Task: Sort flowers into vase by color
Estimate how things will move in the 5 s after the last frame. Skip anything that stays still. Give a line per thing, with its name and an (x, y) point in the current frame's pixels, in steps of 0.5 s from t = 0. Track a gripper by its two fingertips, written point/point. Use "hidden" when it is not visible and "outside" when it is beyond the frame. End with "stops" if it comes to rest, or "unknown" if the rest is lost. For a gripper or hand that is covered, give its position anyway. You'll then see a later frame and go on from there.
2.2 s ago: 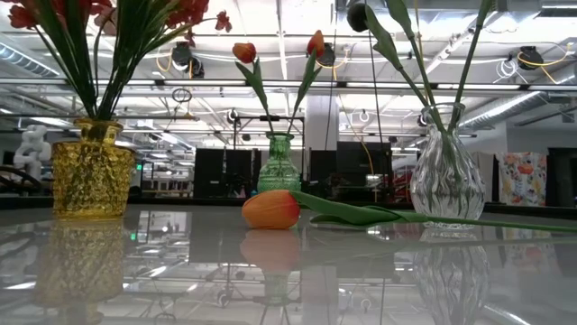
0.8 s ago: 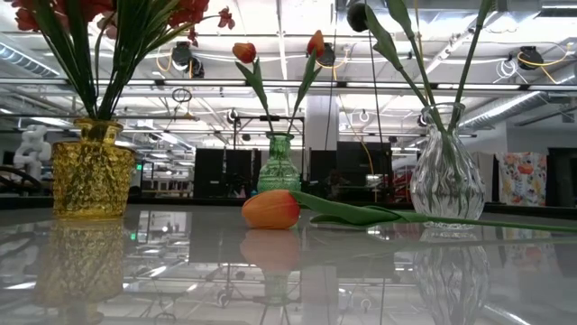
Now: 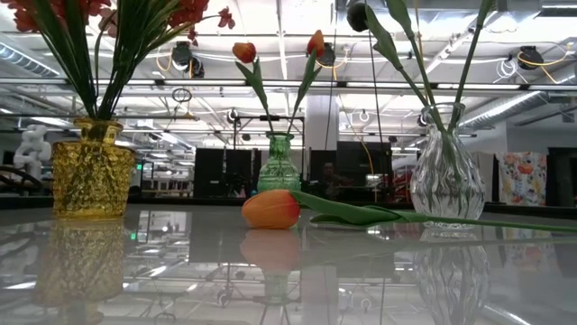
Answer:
orange tulip with green stem: (370, 214) (370, 214) (370, 214) (370, 214) (370, 214) (370, 214) (370, 215) (375, 213) (357, 173) hidden hidden
robot's right gripper: outside outside outside outside outside outside/(566, 197) outside/(567, 235) outside outside outside outside

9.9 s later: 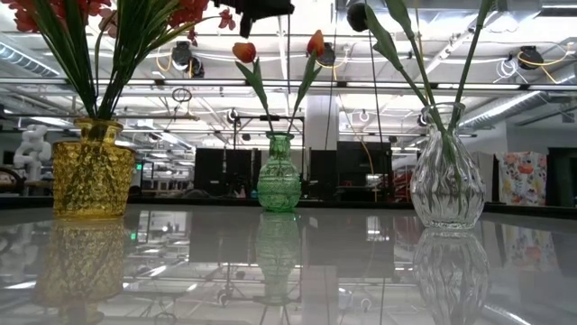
orange tulip with green stem: (288, 25) (285, 54) (288, 70) (292, 78) (294, 82) (297, 96) (298, 104) stops
robot's left gripper: (290, 11)/(290, 11) (290, 40)/(290, 40) (290, 54)/(290, 54) (296, 66)/(296, 66) (295, 67)/(296, 64) (288, 60)/(293, 50) outside outside (191, 2)/(191, 1) (181, 46)/(181, 45) (174, 38)/(174, 38)
robot's right gripper: outside outside outside outside outside outside outside outside outside outside (468, 6)/(468, 6)

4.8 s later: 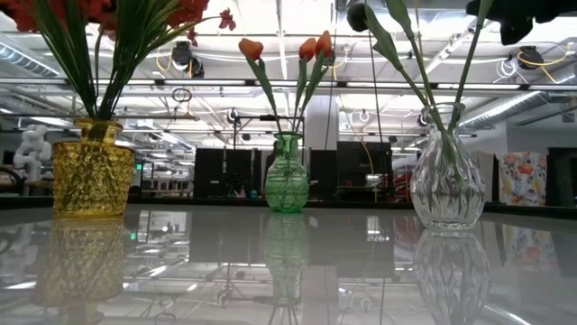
robot's left gripper: (176, 21)/(176, 20) (173, 53)/(173, 53) (165, 96)/(165, 96) (157, 106)/(157, 106) (151, 97)/(151, 97) (148, 97)/(148, 97) (144, 86)/(144, 86) (136, 81)/(136, 81) (140, 84)/(139, 83) stops
robot's right gripper: (465, 11)/(465, 11) (469, 24)/(469, 24) (472, 19)/(472, 19) (472, 38)/(472, 38) (483, 68)/(483, 68) (485, 59)/(485, 59) (487, 63)/(487, 63) (488, 66)/(488, 66) (481, 64)/(481, 64) (482, 57)/(482, 57) (466, 75)/(466, 75)

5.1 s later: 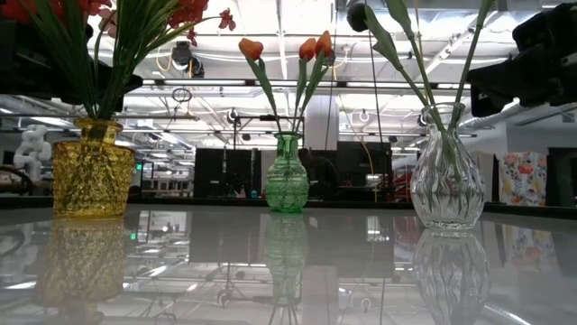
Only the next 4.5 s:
robot's right gripper: (464, 76)/(464, 76) (452, 85)/(452, 85) stops

